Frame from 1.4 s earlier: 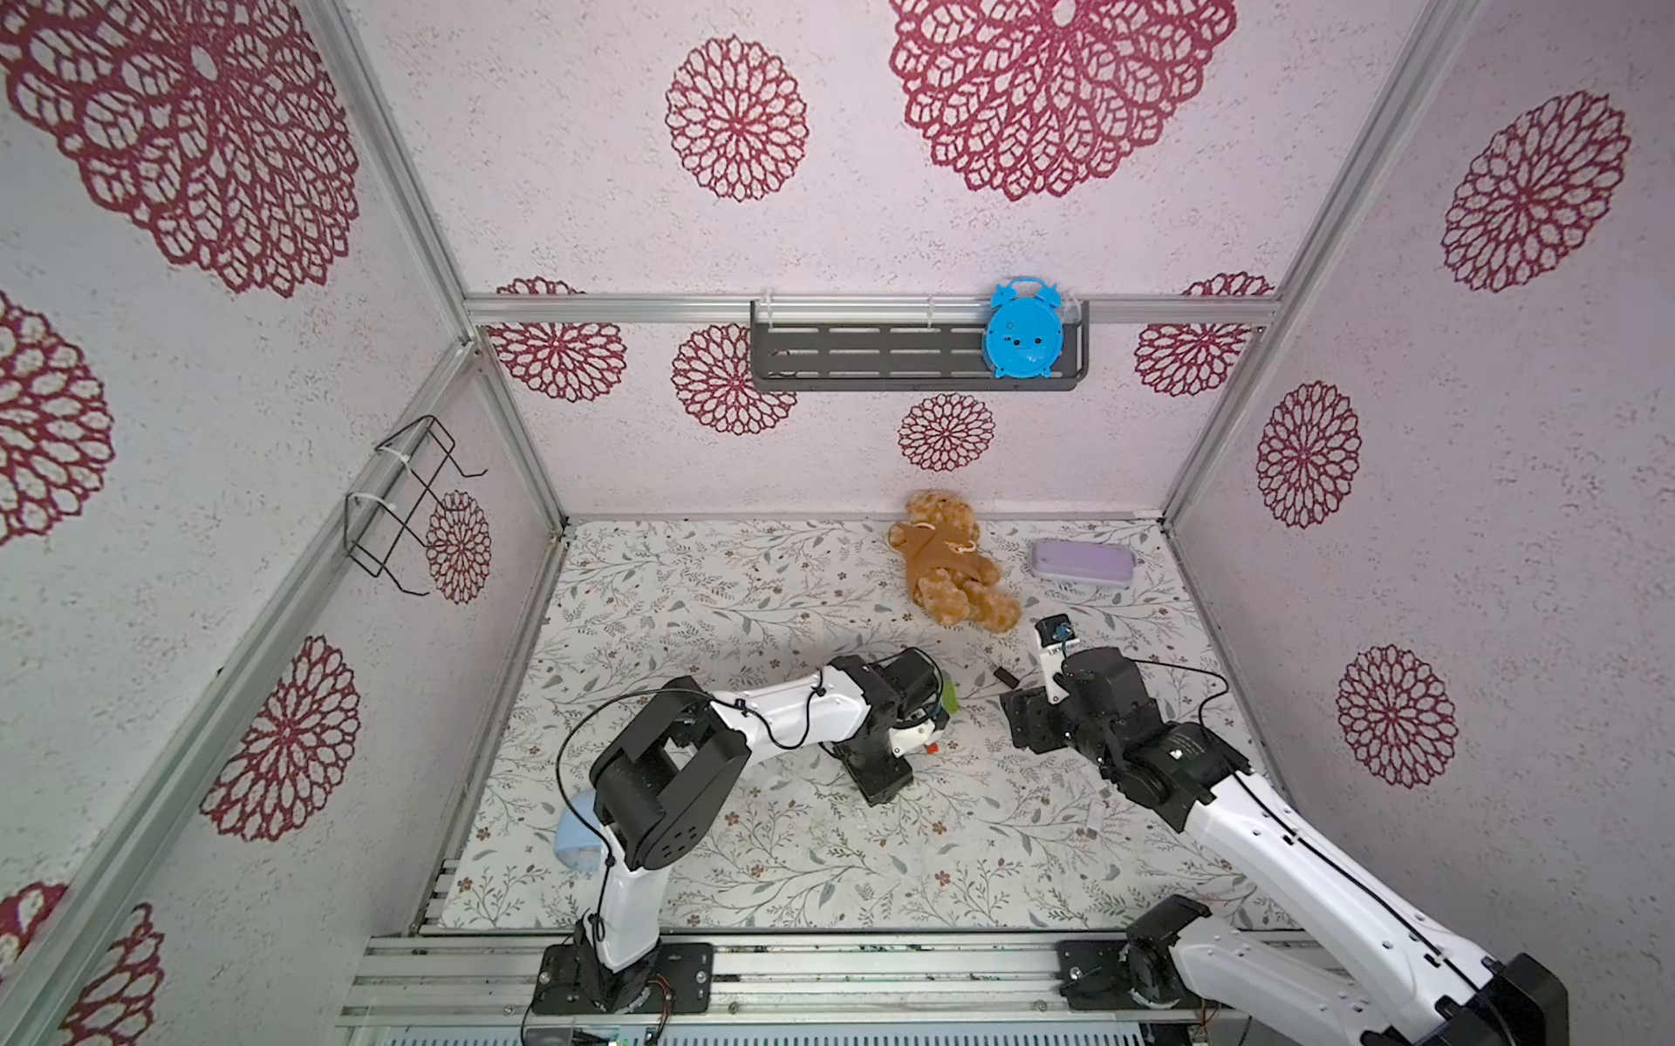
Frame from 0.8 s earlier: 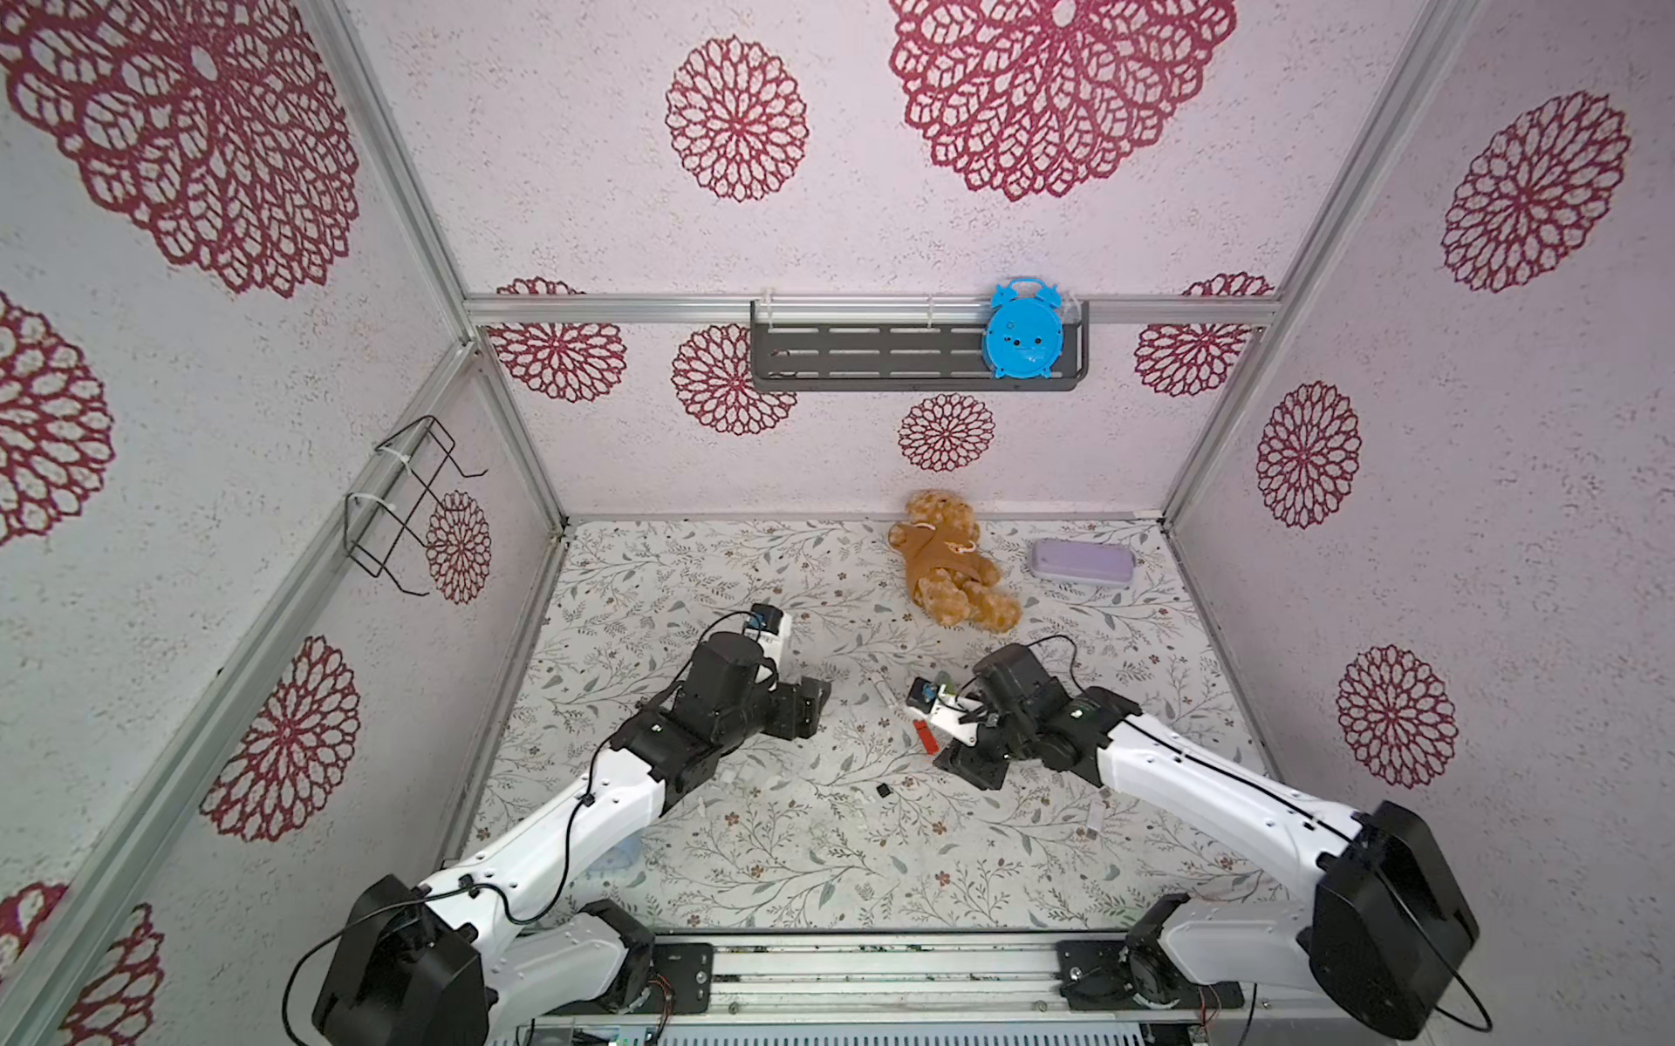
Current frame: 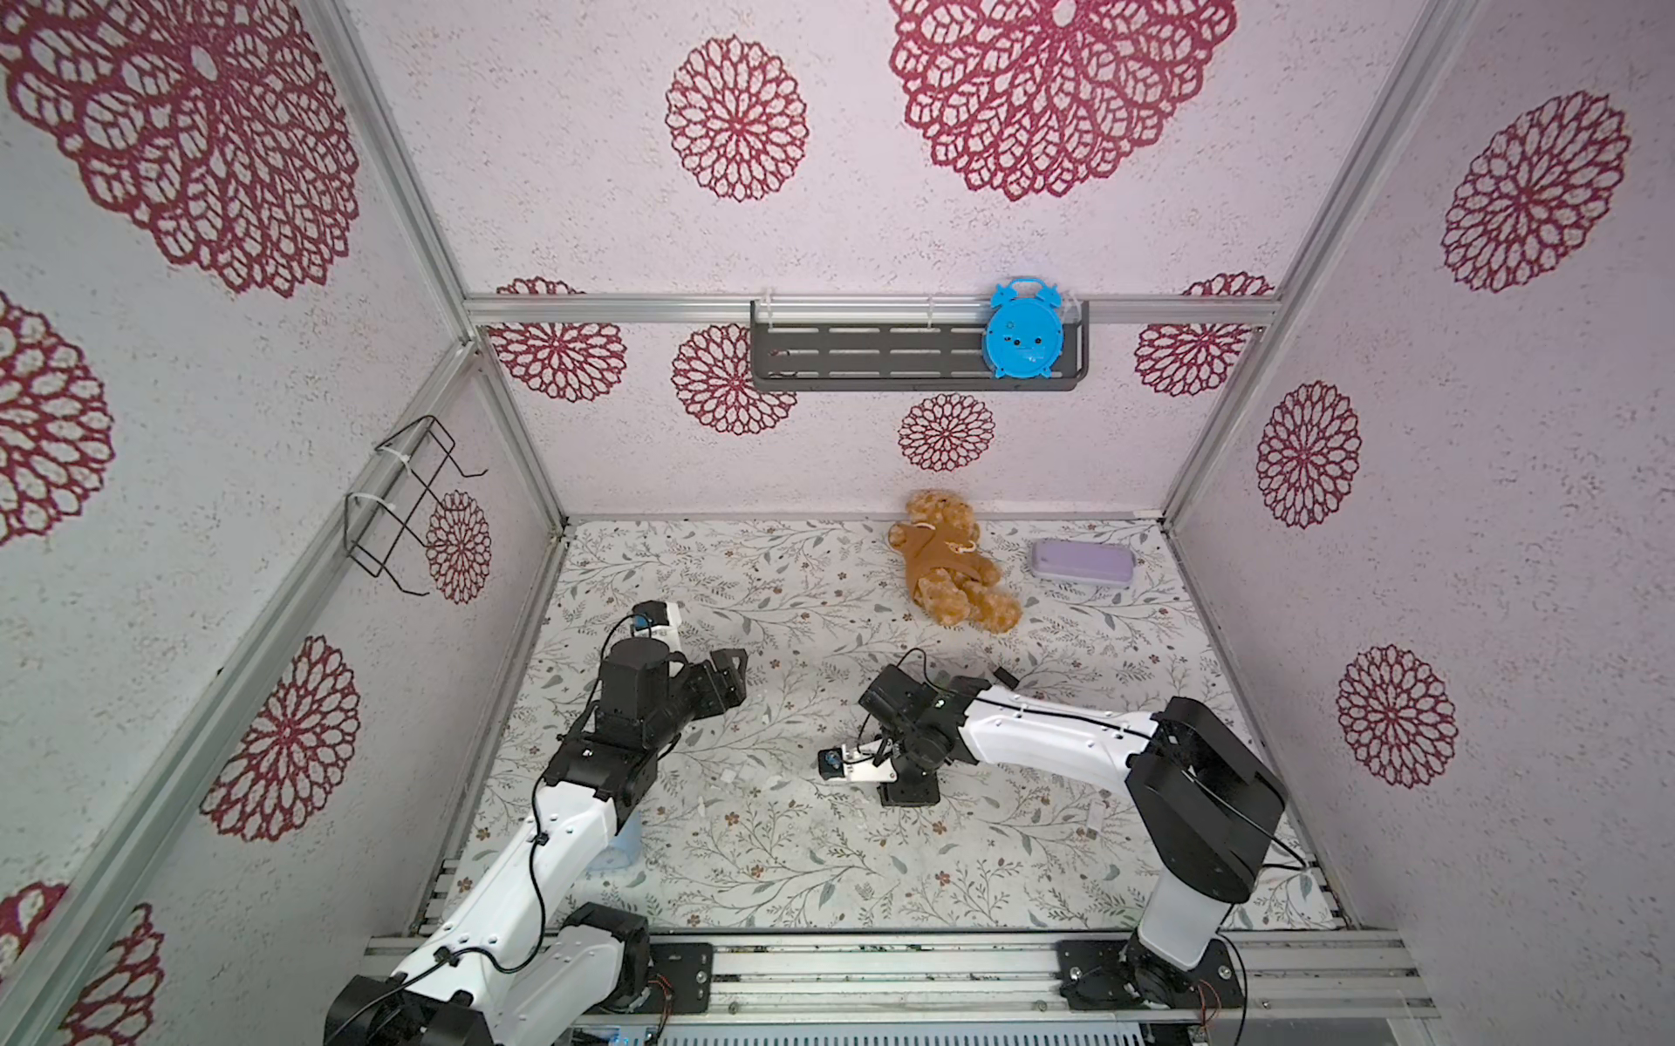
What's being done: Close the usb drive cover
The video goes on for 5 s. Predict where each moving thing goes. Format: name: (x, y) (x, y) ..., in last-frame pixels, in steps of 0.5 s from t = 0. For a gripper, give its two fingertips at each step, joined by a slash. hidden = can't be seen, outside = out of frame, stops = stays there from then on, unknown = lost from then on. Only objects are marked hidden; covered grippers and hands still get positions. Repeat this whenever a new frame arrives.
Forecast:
robot's left gripper: (695, 667)/(745, 654) (695, 671)/(744, 658) (699, 673)/(747, 662) (699, 674)/(747, 663) (703, 676)/(750, 664) (703, 676)/(751, 664) (715, 680)/(760, 668) (808, 686)/(837, 677) (859, 698)/(877, 691) (872, 701)/(886, 695) (878, 702)/(887, 697)
robot's right gripper: (889, 803)/(885, 770) (888, 807)/(884, 775) (890, 808)/(888, 783) (890, 811)/(889, 786) (888, 810)/(887, 787) (887, 803)/(886, 788) (891, 787)/(892, 775) (892, 731)/(896, 719) (887, 713)/(892, 702) stops

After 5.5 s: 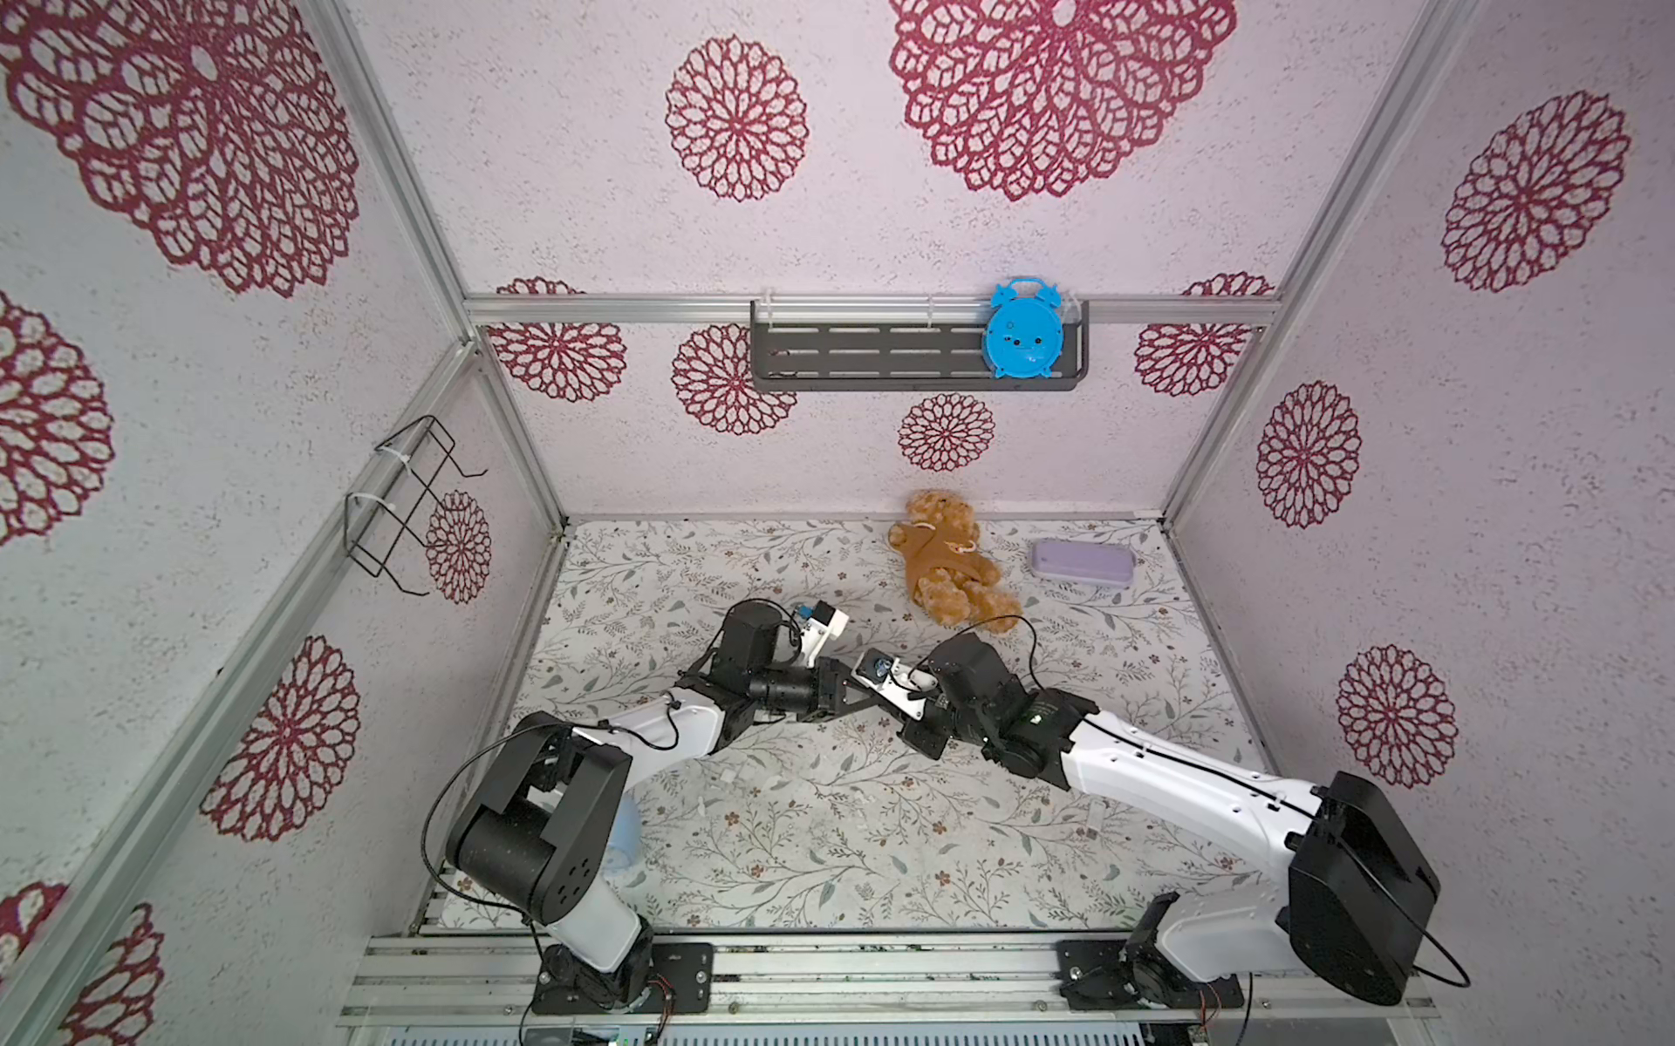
robot's left gripper: (882, 699)/(886, 697) (881, 694)/(884, 693) (874, 683)/(877, 682) (862, 672)/(865, 671) stops
robot's right gripper: (884, 704)/(889, 693) (894, 708)/(909, 683) (994, 670)/(1035, 655) (1010, 687)/(1042, 682) (1000, 681)/(1024, 675) (997, 679)/(1011, 674) (985, 734)/(994, 729) (987, 769)/(1005, 760) stops

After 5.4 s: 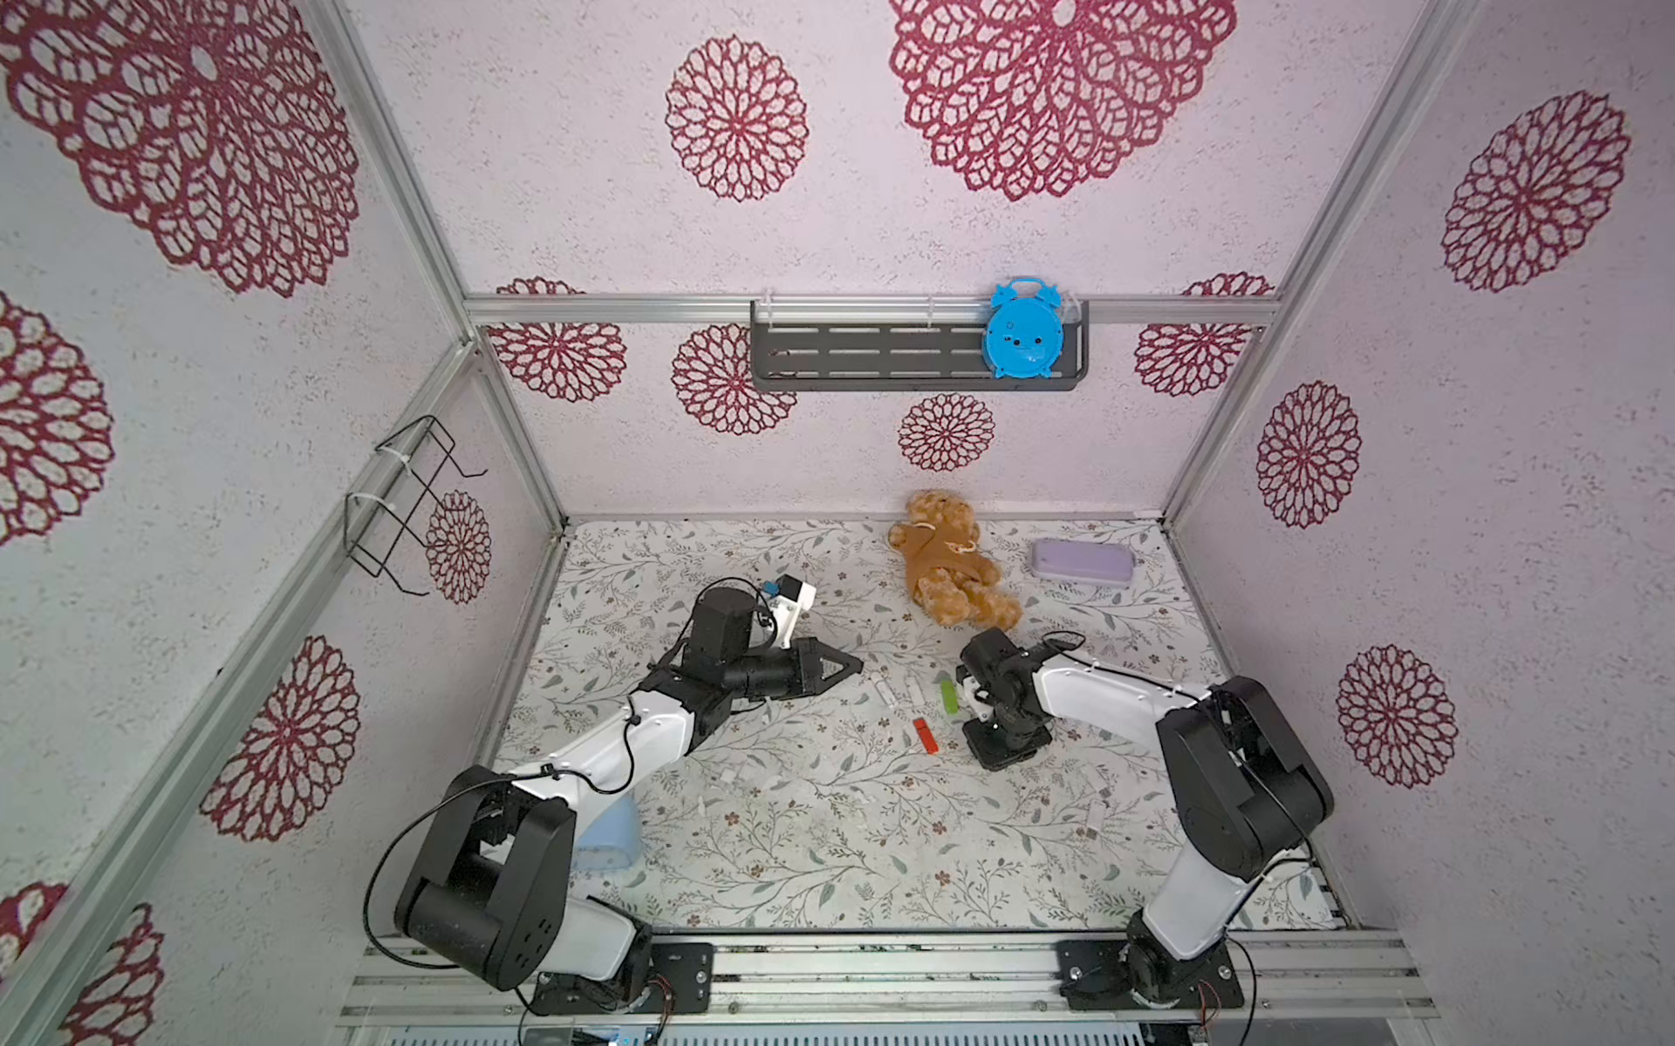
small black USB cap: (861, 667) (868, 671) (874, 676) (879, 680) hidden hidden hidden hidden hidden hidden (981, 724)
robot's left gripper: (854, 665)/(857, 664) (858, 669)/(861, 668) (869, 676)/(872, 675) (875, 679)/(878, 678) (876, 680)/(879, 680) (878, 679)/(881, 679) (879, 682)/(882, 682) (880, 684)/(883, 684) (870, 675)/(886, 675) (798, 641)/(833, 643) (750, 636)/(796, 635)
robot's right gripper: (987, 765)/(998, 760) (951, 716)/(960, 707) (917, 716)/(923, 705) (903, 714)/(910, 702) (897, 711)/(903, 700) (897, 706)/(904, 694) (895, 704)/(902, 693) (892, 702)/(899, 691) (900, 694)/(907, 683) (988, 733)/(998, 729) (987, 746)/(999, 744)

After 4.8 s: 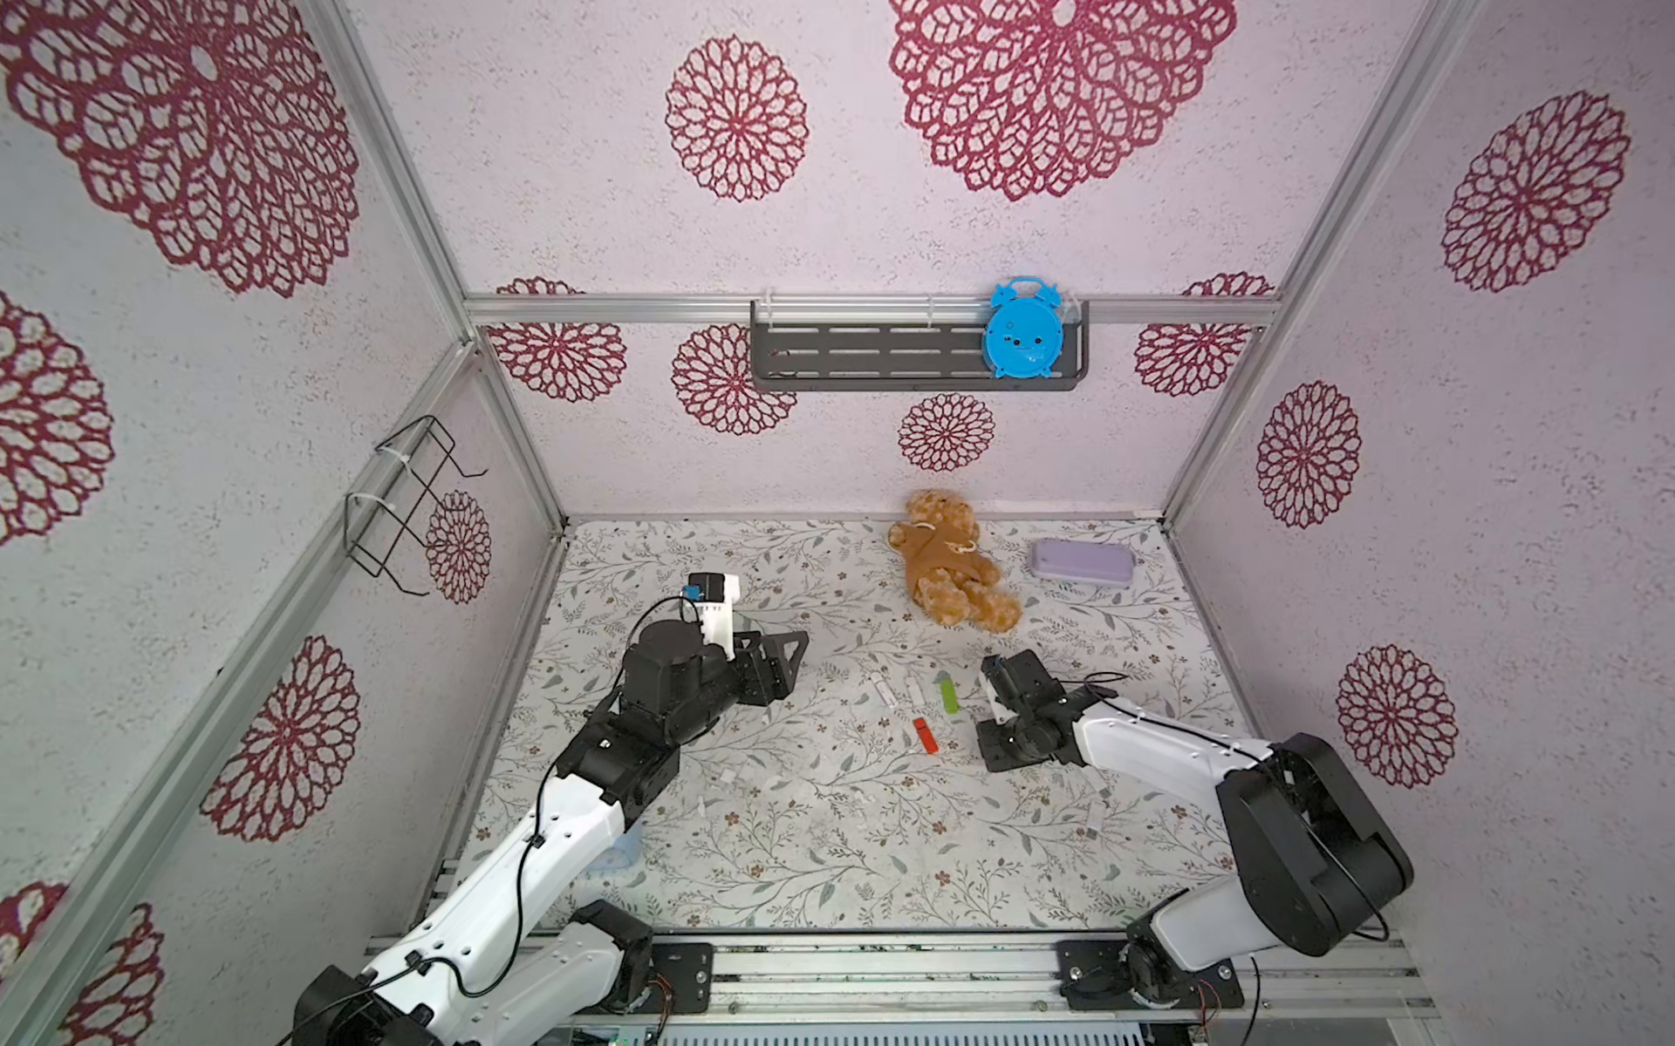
robot's left gripper: (760, 635)/(805, 637) (741, 643)/(786, 639) (729, 651)/(771, 644) (696, 662)/(741, 646) (638, 696)/(683, 660) (610, 709)/(654, 666) (608, 710)/(652, 666) (609, 713)/(653, 669) (614, 712)/(657, 668) (631, 708)/(671, 667) (642, 701)/(681, 662)
robot's right gripper: (991, 749)/(1002, 747) (982, 747)/(1001, 744) (972, 712)/(1000, 707) (912, 718)/(938, 700) (779, 769)/(795, 740) (745, 779)/(760, 747) (742, 785)/(755, 756) (744, 779)/(751, 763) (777, 782)/(782, 767) (855, 807)/(861, 791) (852, 807)/(861, 786)

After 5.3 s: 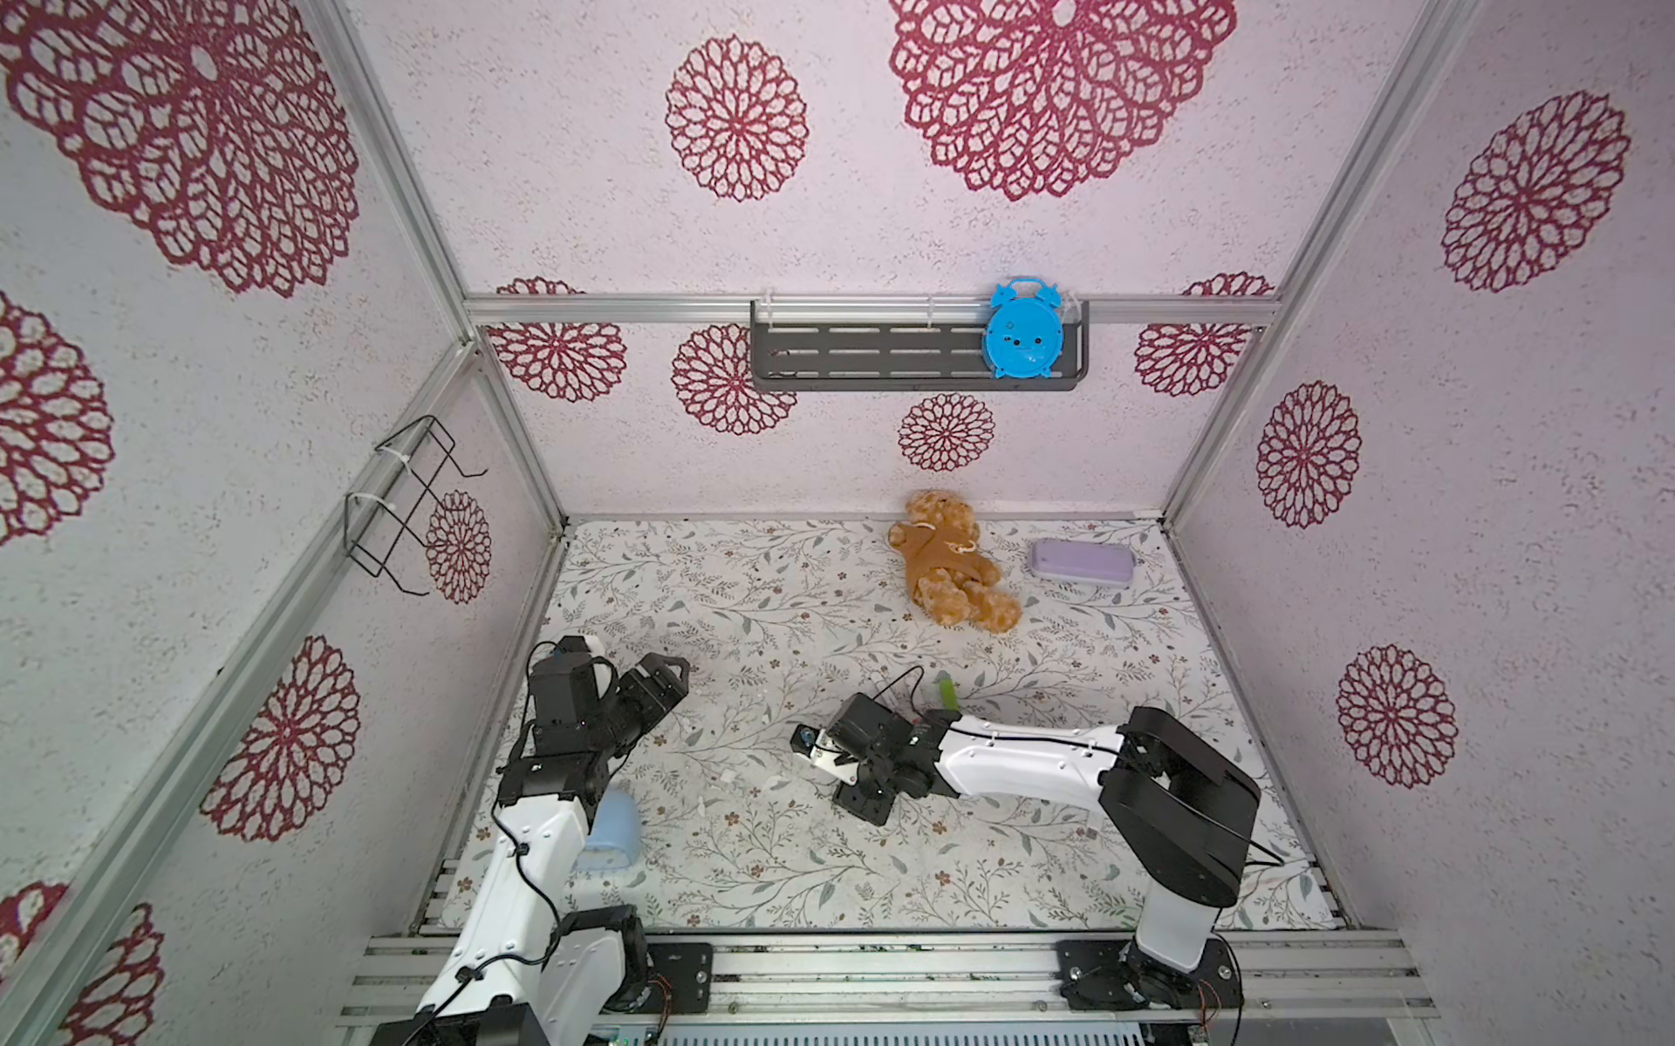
robot's left gripper: (649, 703)/(686, 663) (635, 685)/(677, 651) (629, 686)/(675, 654) (629, 687)/(675, 655) (629, 687)/(676, 655) (631, 688)/(677, 656) (643, 687)/(687, 657) (748, 685)/(779, 670) (841, 708)/(859, 704) (861, 710)/(873, 707) (868, 707)/(876, 706)
robot's right gripper: (844, 803)/(857, 773) (836, 739)/(874, 679) (855, 786)/(876, 738) (857, 808)/(872, 770) (861, 813)/(873, 783) (857, 811)/(866, 788) (859, 807)/(865, 790) (871, 745)/(878, 729) (877, 726)/(886, 710) (871, 717)/(880, 701) (868, 714)/(876, 698)

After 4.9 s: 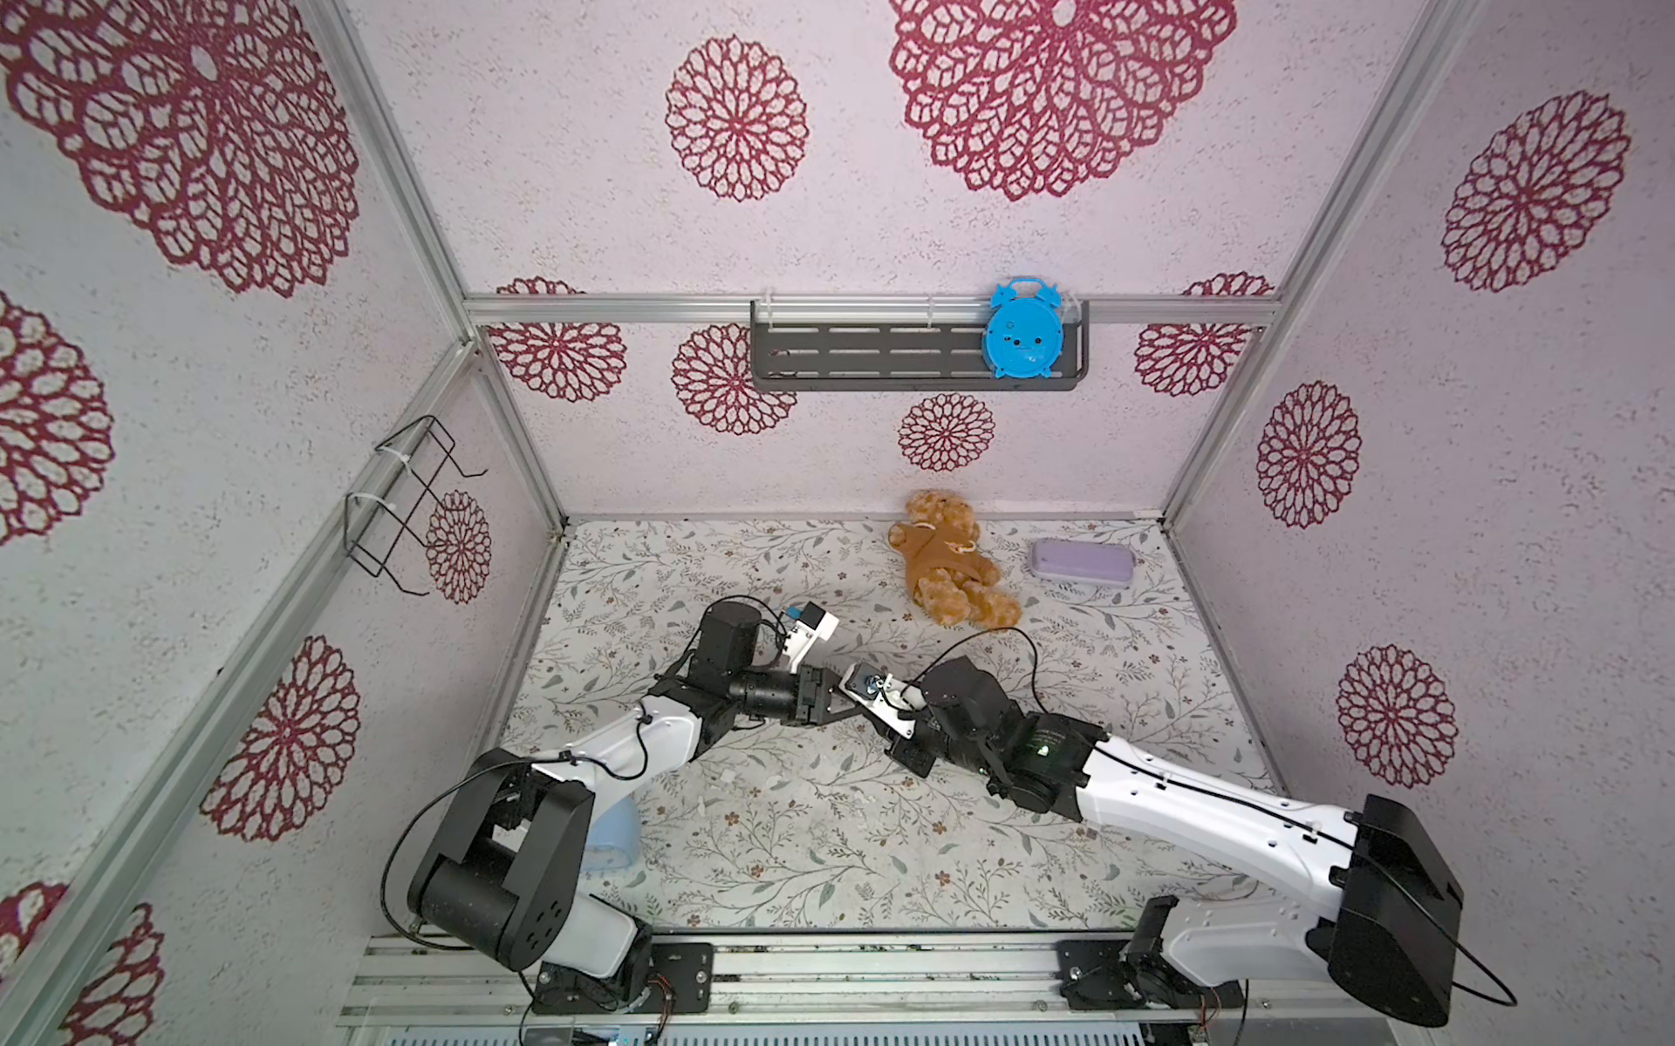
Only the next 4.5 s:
robot's left gripper: (867, 708)/(875, 706) (872, 705)/(874, 705) (865, 689)/(869, 689) (853, 665)/(857, 665) stops
robot's right gripper: (868, 714)/(877, 698) (866, 716)/(876, 699) (1004, 673)/(1044, 665) (1082, 762)/(1122, 783) (1091, 775)/(1129, 801) (1083, 767)/(1124, 792) (1072, 767)/(1110, 787) (1059, 754)/(1097, 770) (1065, 759)/(1103, 779) (1040, 764)/(1077, 781)

